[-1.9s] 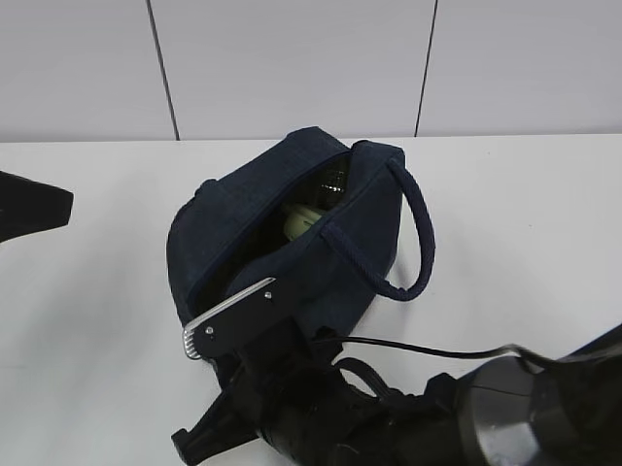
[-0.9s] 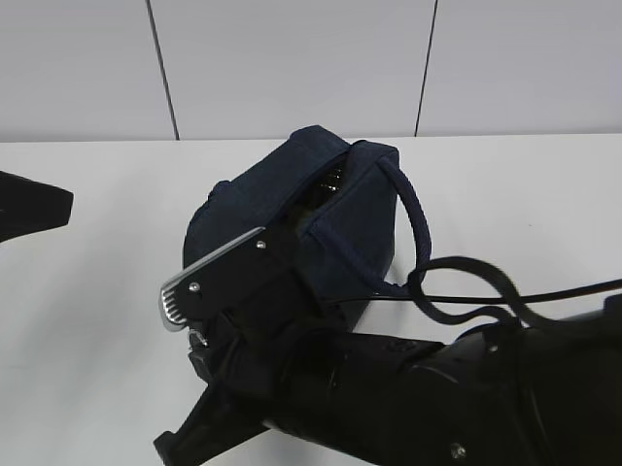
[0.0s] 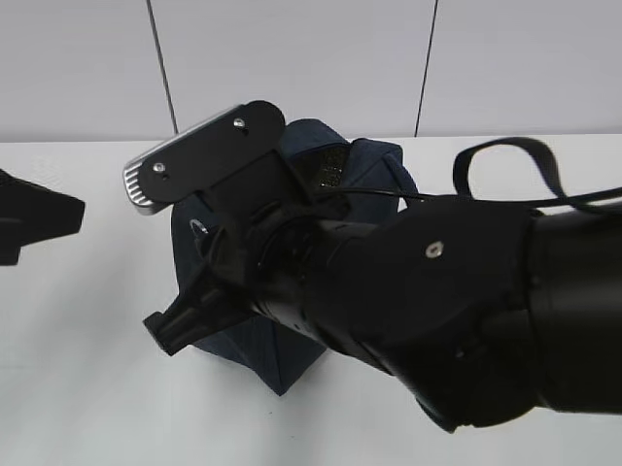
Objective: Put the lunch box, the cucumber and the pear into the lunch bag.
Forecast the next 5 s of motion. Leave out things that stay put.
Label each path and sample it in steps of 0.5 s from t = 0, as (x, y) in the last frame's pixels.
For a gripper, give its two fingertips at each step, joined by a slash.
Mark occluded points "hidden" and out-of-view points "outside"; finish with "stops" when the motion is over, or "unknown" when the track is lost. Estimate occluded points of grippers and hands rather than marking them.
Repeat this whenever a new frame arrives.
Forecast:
dark blue lunch bag: (290, 252) (295, 246) (294, 248) (295, 251) (298, 255) (298, 257) (298, 260) (297, 264) (300, 269) stops
robot's left gripper: (56, 209)/(79, 219) (156, 218)/(170, 227) (184, 246)/(190, 262) (198, 249)/(205, 267) (222, 278)/(223, 280) (220, 283)/(221, 284) (216, 293)/(216, 294) (213, 303)/(214, 303) (212, 305)/(213, 305) (210, 306)/(210, 307) (207, 305)/(208, 305)
robot's right gripper: (201, 260)/(202, 259) (212, 225)/(213, 225) (209, 237)/(209, 236) (208, 242)/(208, 242) (210, 243)/(211, 242) (230, 221)/(230, 221) (244, 188)/(245, 188) (300, 141)/(301, 141) (356, 119)/(357, 119) (386, 149)/(387, 149) (383, 154)/(383, 154)

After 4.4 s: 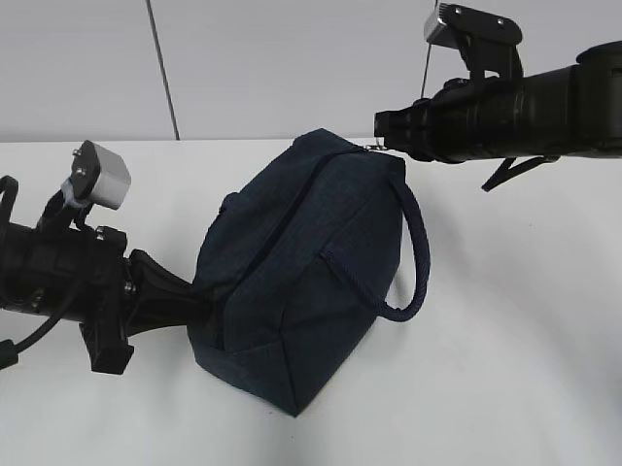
robot's left gripper: (210, 306)/(211, 307) (208, 305)/(208, 306) (206, 304)/(206, 305) (202, 302)/(205, 307) (161, 288)/(177, 314) (5, 220)/(37, 240) outside outside stops
robot's right gripper: (385, 147)/(385, 147) (384, 151)/(385, 151) (374, 198)/(375, 198) (366, 201)/(379, 204) (409, 112)/(441, 120) (491, 145)/(528, 143) (620, 197)/outside outside outside stops

